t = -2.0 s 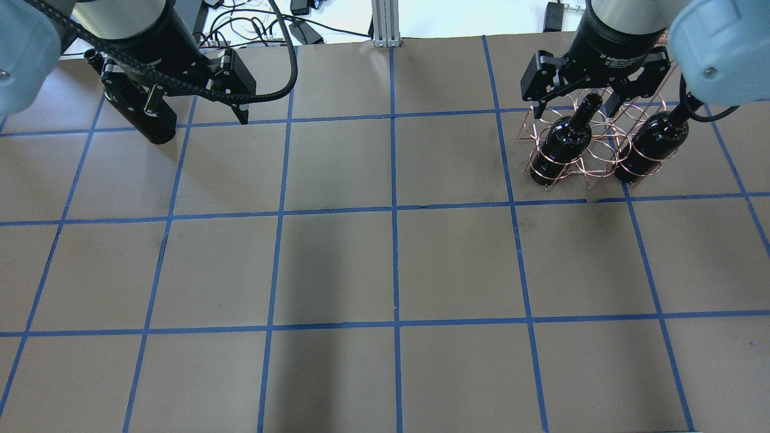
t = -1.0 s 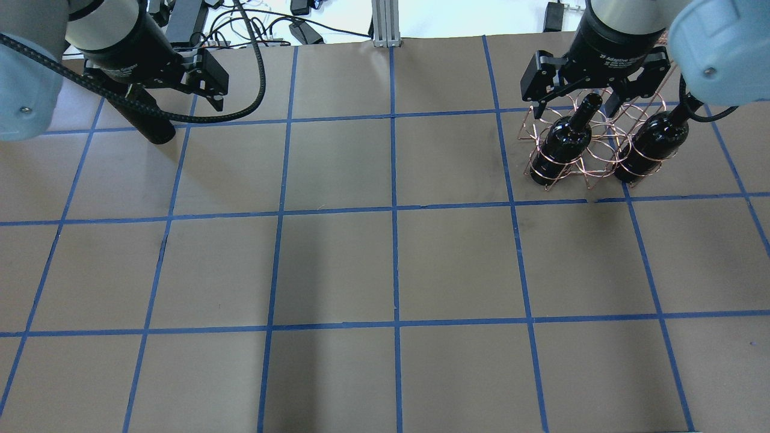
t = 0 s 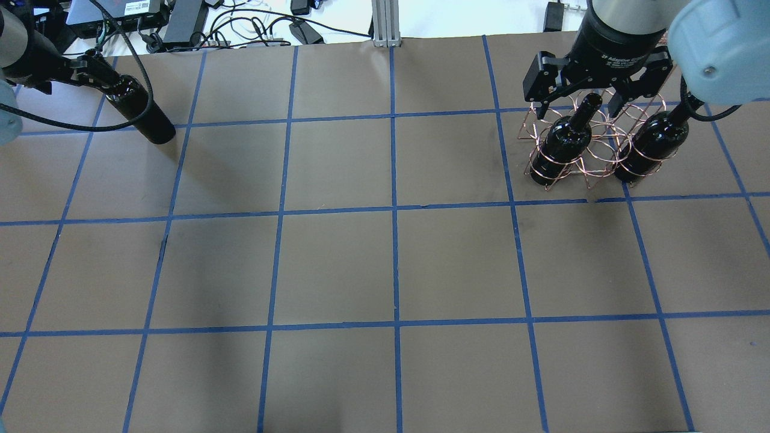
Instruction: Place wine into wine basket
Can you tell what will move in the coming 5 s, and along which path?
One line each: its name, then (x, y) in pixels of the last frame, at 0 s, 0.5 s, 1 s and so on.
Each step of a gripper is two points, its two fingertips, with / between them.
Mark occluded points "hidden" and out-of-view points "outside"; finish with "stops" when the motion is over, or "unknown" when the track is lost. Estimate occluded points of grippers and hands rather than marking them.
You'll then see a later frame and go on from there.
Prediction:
dark wine bottle: (140, 108) (140, 108) (140, 108) (140, 108) (140, 108) (140, 108) (144, 110) (181, 128) (242, 140) (310, 149) (332, 166)
robot's left gripper: (52, 89)/(107, 89) (57, 74)/(108, 74) (69, 65)/(115, 64) (68, 67)/(109, 65) (76, 62)/(115, 59) (91, 62)/(115, 60) (95, 63)/(111, 62) (119, 69)/(136, 69) (211, 88)/(229, 88) (304, 97)/(323, 96) (333, 128)/(352, 127)
robot's right gripper: (543, 113)/(610, 112) (542, 113)/(609, 112) (542, 113)/(609, 111) (542, 106)/(609, 104) (542, 102)/(609, 100) (543, 102)/(611, 99) (546, 103)/(614, 100) (545, 107)/(613, 104) (544, 110)/(612, 107) (540, 121)/(607, 118) (530, 127)/(595, 127)

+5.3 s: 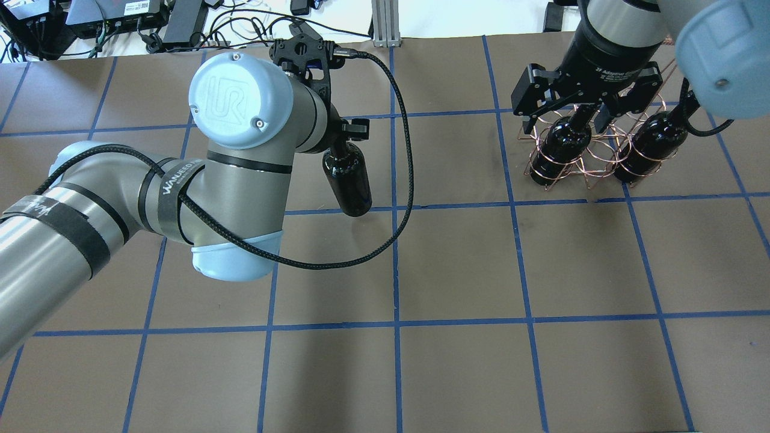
dark wine bottle: (346, 177) (348, 180) (351, 184) (353, 188) stops
robot's left gripper: (329, 131)/(347, 132) (329, 136)/(347, 136) (333, 141)/(351, 140) (334, 143)/(352, 143) (338, 148)/(356, 148) (339, 150)/(357, 150) (338, 151)/(357, 151) (317, 155)/(366, 154) (308, 143)/(364, 141) (254, 121)/(314, 114) (171, 131)/(235, 125)
robot's right gripper: (530, 127)/(595, 127) (530, 128)/(596, 127) (531, 128)/(597, 128) (531, 130)/(596, 129) (530, 132)/(596, 132) (530, 133)/(596, 132) (530, 132)/(595, 131) (531, 132)/(597, 131) (536, 132)/(602, 131) (522, 129)/(587, 128) (451, 124)/(515, 119)

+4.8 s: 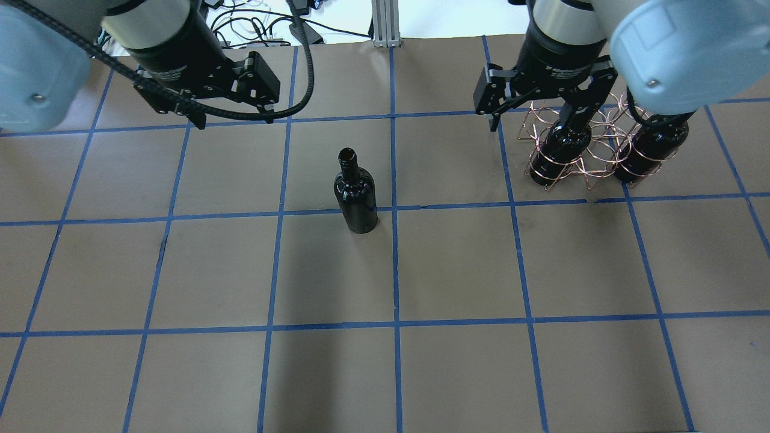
dark wine bottle: (355, 194) (355, 194) (355, 194) (355, 194) (355, 194) (355, 194) (355, 194) (355, 194) (355, 196) (366, 196) (421, 173)
robot's left gripper: (208, 124)/(270, 117) (146, 140)/(212, 136) (117, 157)/(187, 156) (106, 155)/(177, 155) (120, 167)/(188, 166) (143, 171)/(207, 166) (146, 176)/(210, 171) (154, 178)/(216, 172) (161, 157)/(222, 153) stops
robot's right gripper: (496, 125)/(560, 121) (406, 131)/(467, 126) (362, 146)/(420, 141) (332, 158)/(386, 156) (331, 165)/(381, 163) (337, 170)/(376, 169) (337, 170)/(374, 169) (338, 168)/(369, 168) (346, 174)/(364, 173) (354, 173)/(372, 171) (402, 149)/(421, 146)

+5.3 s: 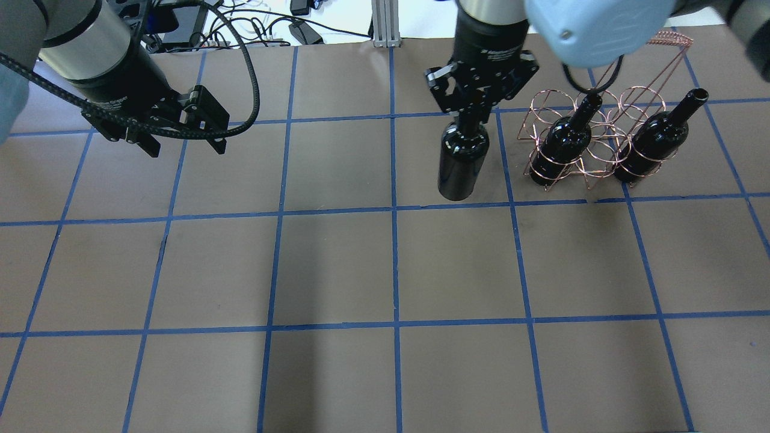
dark wine bottle: (463, 155) (556, 149) (634, 141) (653, 126) (644, 113) (637, 105) (633, 104) (630, 107) (632, 110) (629, 115) (625, 121)
robot's right gripper: (462, 122)/(483, 118) (567, 107)/(591, 101) (659, 100)/(684, 92) (684, 83)/(706, 75) (673, 74)/(693, 64) (665, 67)/(684, 57) (656, 69)/(673, 60) (656, 71)/(672, 61) (662, 72)/(678, 63) (655, 79)/(671, 71) (651, 85)/(666, 77)

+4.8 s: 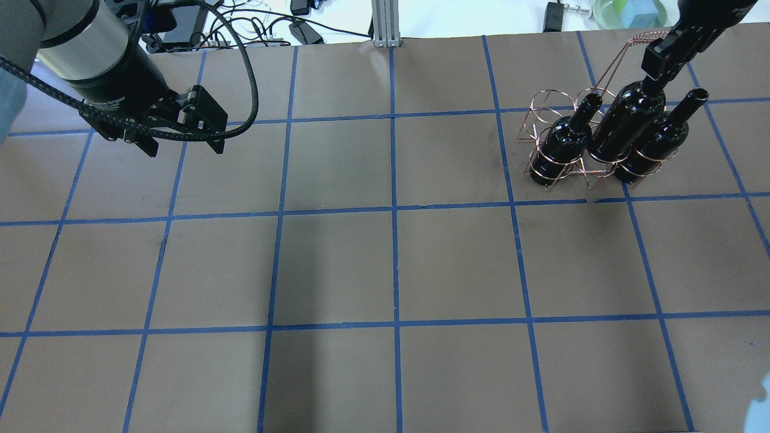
dark wine bottle: (627, 119) (623, 123) (619, 128) (616, 131) (613, 135) stops
robot's right gripper: (653, 83)/(669, 74) (648, 87)/(663, 79) (643, 91)/(657, 83) (637, 100)/(651, 92) (634, 102)/(648, 94) (632, 107)/(645, 99) (630, 107)/(663, 87) (660, 88)/(712, 60) (659, 79)/(731, 68) (581, 92)/(654, 88) (562, 105)/(632, 101)

